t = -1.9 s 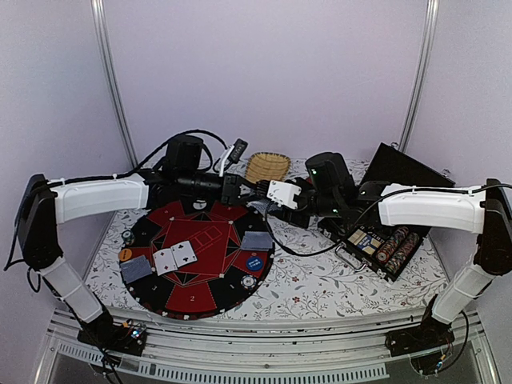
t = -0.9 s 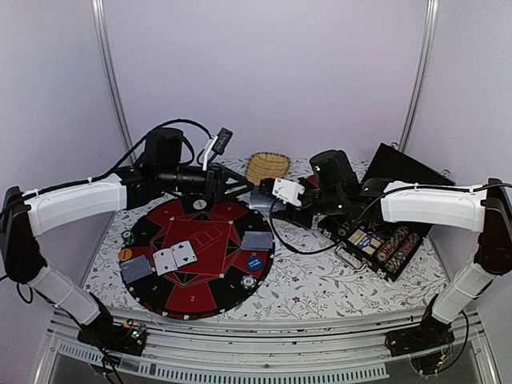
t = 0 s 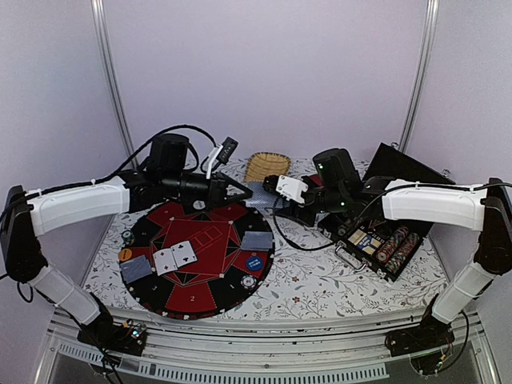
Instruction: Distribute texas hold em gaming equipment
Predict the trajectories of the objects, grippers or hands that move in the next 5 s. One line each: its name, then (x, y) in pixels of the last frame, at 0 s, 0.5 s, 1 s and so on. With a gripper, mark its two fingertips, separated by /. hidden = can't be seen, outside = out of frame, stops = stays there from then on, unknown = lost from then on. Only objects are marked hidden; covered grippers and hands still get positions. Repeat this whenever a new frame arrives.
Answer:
deck of blue-backed cards: (272, 198) (290, 190) (296, 187) (298, 187) (298, 188) (298, 188) (296, 189) (283, 194) (269, 200) stops
spades playing card: (261, 194) (233, 180) hidden hidden hidden hidden hidden (201, 245) stops
blue-backed playing card: hidden (290, 189) (296, 186) (298, 187) (298, 187) (298, 187) (296, 188) (283, 193) (269, 199) stops
left gripper: (253, 193)/(252, 195) (217, 187)/(216, 189) (194, 230)/(191, 231) (202, 254)/(199, 255) (206, 261)/(203, 263) (207, 262)/(204, 264) (215, 246)/(212, 248) (259, 190)/(258, 194) (266, 194)/(264, 198) (263, 193)/(262, 197) (261, 189)/(260, 194)
right gripper: (277, 198)/(277, 211) (293, 190)/(291, 203) (299, 188)/(296, 200) (300, 188)/(298, 200) (300, 189)/(298, 201) (301, 189)/(298, 201) (299, 190)/(297, 202) (287, 194)/(286, 207) (272, 199)/(270, 211) stops

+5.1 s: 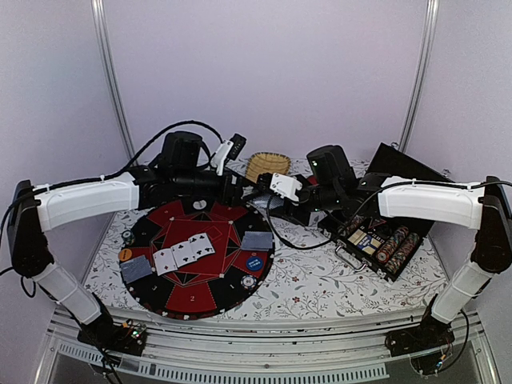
deck of blue-backed cards: (268, 200) (268, 200) (268, 200) (271, 199) (285, 195) (294, 193) stops
blue-backed playing card: (266, 199) (266, 199) (263, 198) (254, 194) (227, 181) (212, 193) (220, 221) (223, 239) (221, 236) stops
left gripper: (261, 187)/(260, 194) (265, 191)/(263, 195) (258, 188)/(257, 191) (247, 182)/(245, 185) (218, 171)/(217, 174) (203, 183)/(201, 185) (211, 212)/(209, 213) (215, 231)/(213, 233) (214, 229)/(211, 230) stops
right gripper: (271, 199)/(270, 211) (271, 199)/(270, 211) (271, 199)/(270, 211) (275, 198)/(273, 210) (289, 196)/(287, 207) (298, 194)/(295, 206) stops

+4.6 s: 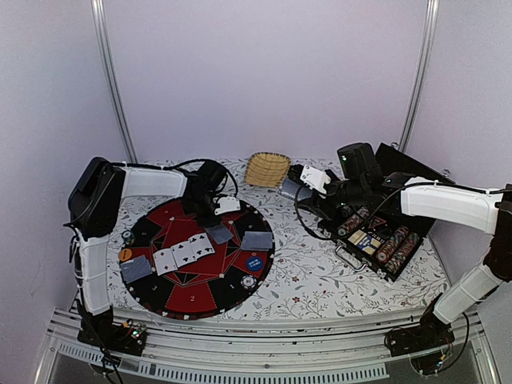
deck of blue-backed cards: (295, 190) (296, 190) (297, 190) (298, 190) (298, 190) (298, 190) (298, 190) (296, 192) (293, 196) (286, 199) (279, 202)
blue-backed playing card: (295, 189) (296, 189) (297, 189) (298, 189) (298, 189) (298, 189) (298, 189) (296, 191) (293, 195) (286, 198) (279, 202)
left gripper: (212, 226)/(208, 227) (217, 227)/(213, 229) (226, 235)/(222, 237) (227, 239)/(223, 240) (219, 225)/(215, 228) (222, 229)/(217, 232) (226, 235)/(222, 238) (238, 220)/(235, 223) (257, 192)/(256, 198) (271, 190)/(270, 195) (270, 194)/(268, 198)
right gripper: (299, 191)/(298, 203) (300, 191)/(299, 204) (301, 191)/(300, 204) (302, 191)/(301, 204) (302, 191)/(301, 204) (302, 191)/(301, 204) (302, 191)/(301, 204) (301, 193)/(299, 206) (298, 196)/(296, 209) (291, 199)/(288, 212) (284, 201)/(281, 214)

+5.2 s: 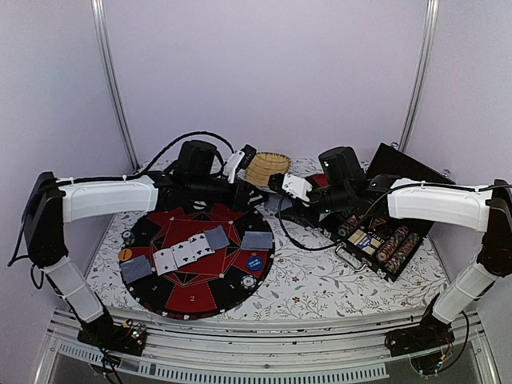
deck of blue-backed cards: (276, 204) (292, 230) (304, 253) (305, 257) (306, 259) (306, 260) (306, 261) (305, 261) (305, 262) (304, 262) (300, 262)
blue-backed playing card: (276, 203) (291, 229) (304, 253) (305, 256) (306, 258) (306, 259) (306, 259) (305, 260) (305, 260) (304, 261) (300, 261)
left gripper: (269, 195)/(267, 199) (284, 226)/(282, 230) (300, 249)/(299, 253) (303, 256)/(301, 259) (305, 261)/(302, 265) (304, 260)/(302, 264) (304, 259)/(301, 263) (297, 253)/(293, 257) (288, 245)/(285, 249) (280, 239)/(277, 243) (287, 251)/(284, 255)
right gripper: (281, 202)/(278, 214) (295, 231)/(292, 239) (306, 256)/(303, 262) (306, 261)/(303, 266) (308, 263)/(304, 268) (315, 255)/(312, 260) (323, 247)/(319, 251) (320, 250)/(317, 257) (316, 255)/(313, 265) (312, 259)/(309, 272) (308, 259)/(304, 271)

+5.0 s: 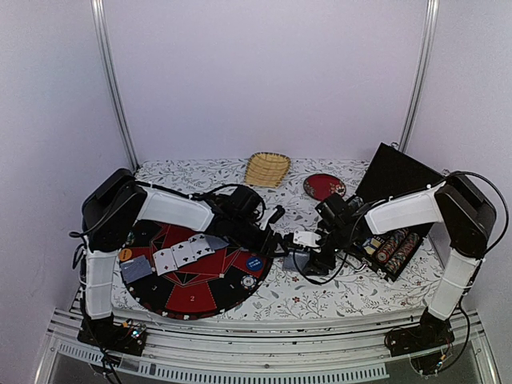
blue-backed playing card: (300, 261) (299, 260) (300, 260) (300, 260) (296, 261) (293, 262) (293, 262) (293, 260) (280, 255) (246, 237) (227, 219)
left gripper: (288, 252)/(285, 256) (297, 252)/(294, 256) (301, 254)/(298, 258) (299, 255)/(295, 259) (292, 257)/(289, 261) (287, 258)/(284, 262) (286, 259)/(283, 262) (283, 259)/(280, 262) (272, 249)/(270, 252) (236, 231)/(235, 235) (219, 214)/(218, 216)

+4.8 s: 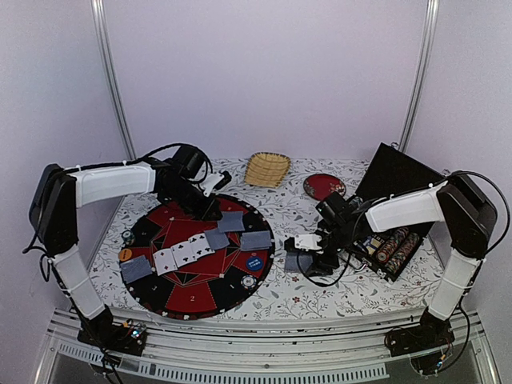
blue-backed playing card: (230, 222) (222, 214) (204, 198) (201, 194) (200, 193) (202, 194) (207, 196) (211, 199) (218, 206) (228, 214) (236, 215)
pair of blue-backed cards: (257, 241) (257, 241) (257, 241) (257, 241) (257, 241) hidden hidden (271, 237) (274, 242) stops
left gripper: (222, 216)/(221, 218) (214, 210)/(213, 213) (196, 195)/(194, 198) (192, 192)/(191, 195) (192, 191)/(190, 194) (193, 191)/(192, 195) (198, 193)/(196, 196) (202, 196)/(201, 199) (210, 201)/(208, 204) (217, 209)/(216, 212) (224, 209)/(223, 212)
right gripper: (309, 261)/(306, 274) (312, 250)/(306, 260) (242, 201)/(248, 210) (235, 226)/(242, 234) (238, 239)/(244, 246) (247, 241)/(253, 248) (257, 239)/(262, 244) (266, 228)/(269, 231) (274, 232)/(279, 235) (260, 202)/(268, 207) (250, 199)/(256, 204)

